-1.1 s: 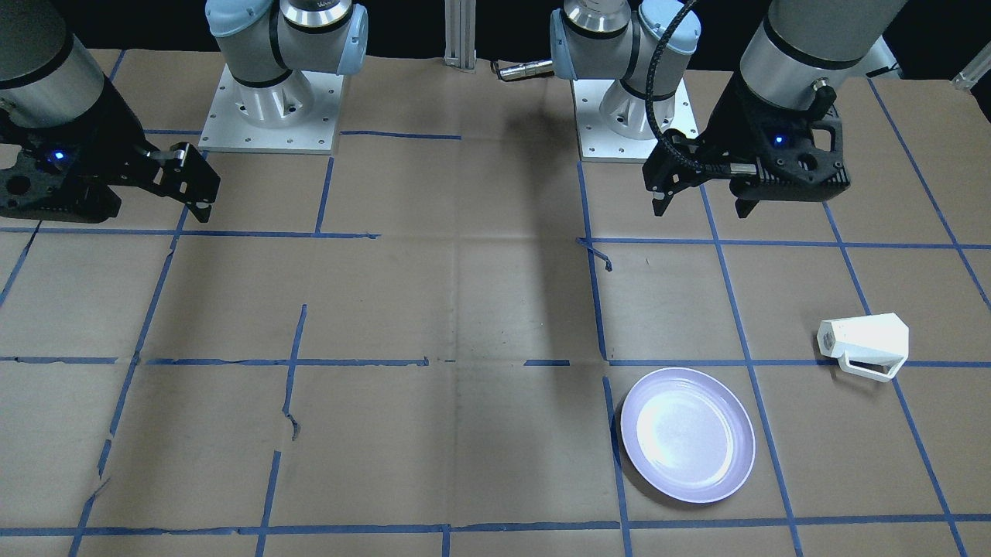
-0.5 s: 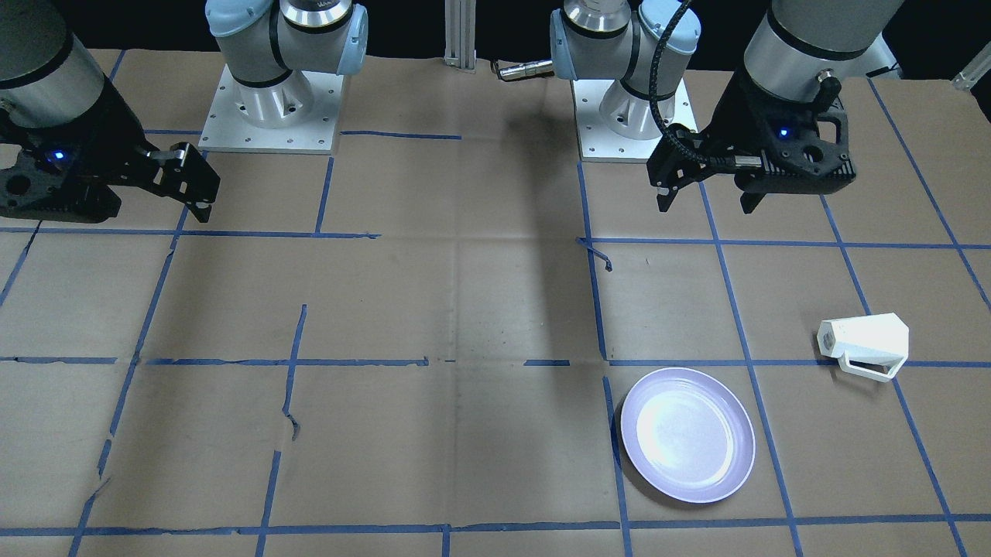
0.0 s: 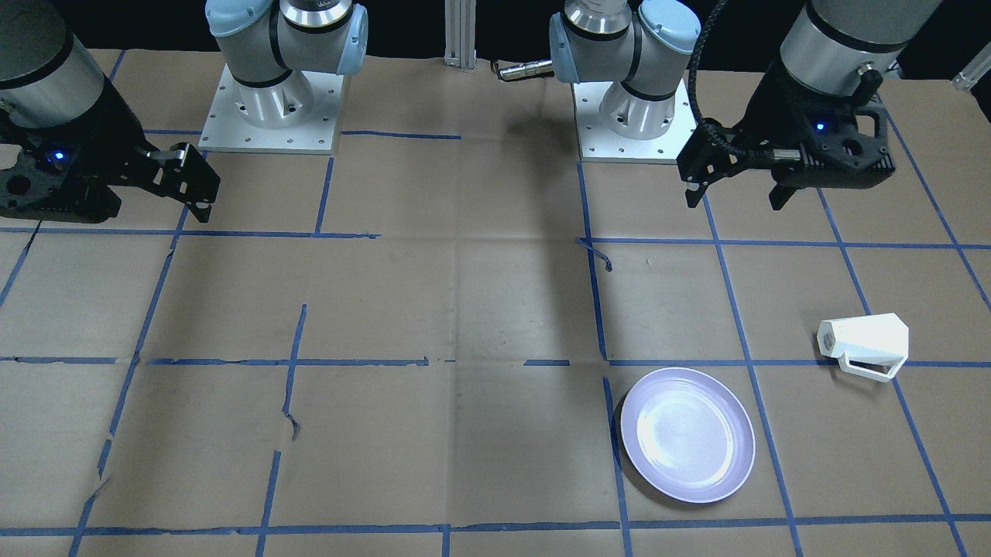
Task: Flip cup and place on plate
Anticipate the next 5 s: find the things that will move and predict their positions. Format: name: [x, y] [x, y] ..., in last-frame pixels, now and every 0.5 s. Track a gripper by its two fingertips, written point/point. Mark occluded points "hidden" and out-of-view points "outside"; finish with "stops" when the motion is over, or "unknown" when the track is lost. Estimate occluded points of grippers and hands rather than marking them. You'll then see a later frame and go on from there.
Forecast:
white faceted cup with handle: [864, 342] [864, 342] [864, 342] [864, 342] [864, 342] [864, 342] [863, 341] [863, 341] [864, 340] [863, 345] [845, 355]
robot's left gripper: [769, 205]/[693, 202] [880, 190]/[804, 182] outside/[926, 154] outside/[967, 203] outside/[964, 284] [976, 333]/[939, 318] [934, 338]/[910, 319] [899, 338]/[885, 316] [879, 332]/[872, 319] [886, 325]/[884, 322] [867, 330]/[864, 327]

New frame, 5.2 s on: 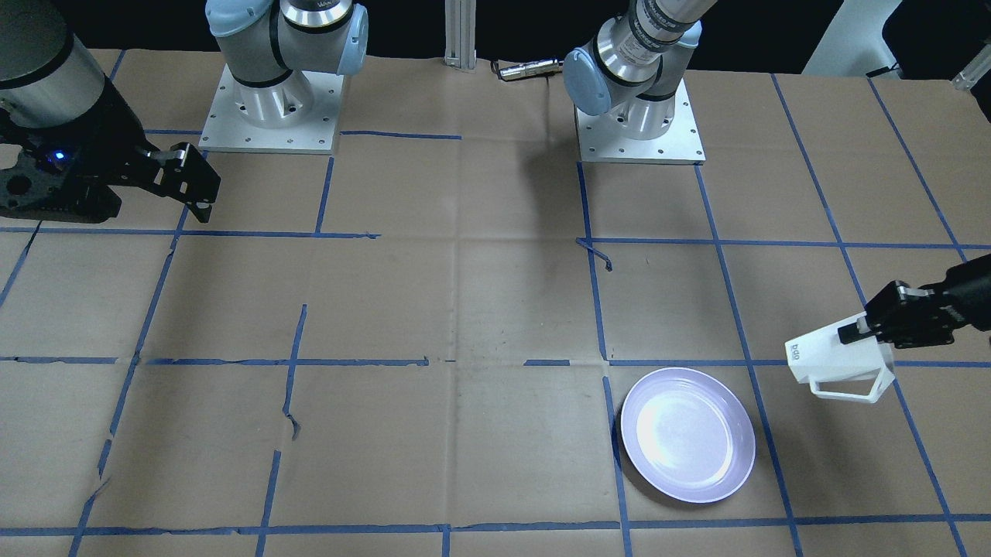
white faceted cup with handle: [839, 359] [766, 399] [730, 410] [698, 419] [691, 418] stops
robot's left gripper: [846, 339]/[842, 336] [762, 377]/[756, 376] [700, 409]/[694, 408] [685, 410]/[678, 408] [689, 406]/[666, 402] [723, 387]/[659, 377] [722, 310]/[649, 304] [717, 232]/[639, 225] [708, 196]/[632, 189] stops

